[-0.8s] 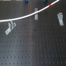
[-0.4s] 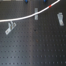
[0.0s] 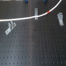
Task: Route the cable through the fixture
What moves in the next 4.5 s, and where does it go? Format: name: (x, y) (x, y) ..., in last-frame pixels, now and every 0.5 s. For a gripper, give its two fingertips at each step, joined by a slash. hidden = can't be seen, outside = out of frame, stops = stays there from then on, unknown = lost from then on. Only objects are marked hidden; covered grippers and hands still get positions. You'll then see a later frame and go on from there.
white cable with red band: (34, 17) (32, 17) (32, 16) (35, 16) (36, 15) (36, 15) (36, 16) (35, 16) (34, 16) (34, 16)
robot gripper: outside outside outside outside (56, 7)/(56, 5) (56, 8)/(56, 7) (56, 10)/(56, 8) (55, 11)/(54, 9) (52, 11)/(52, 10) (50, 12)/(50, 10)

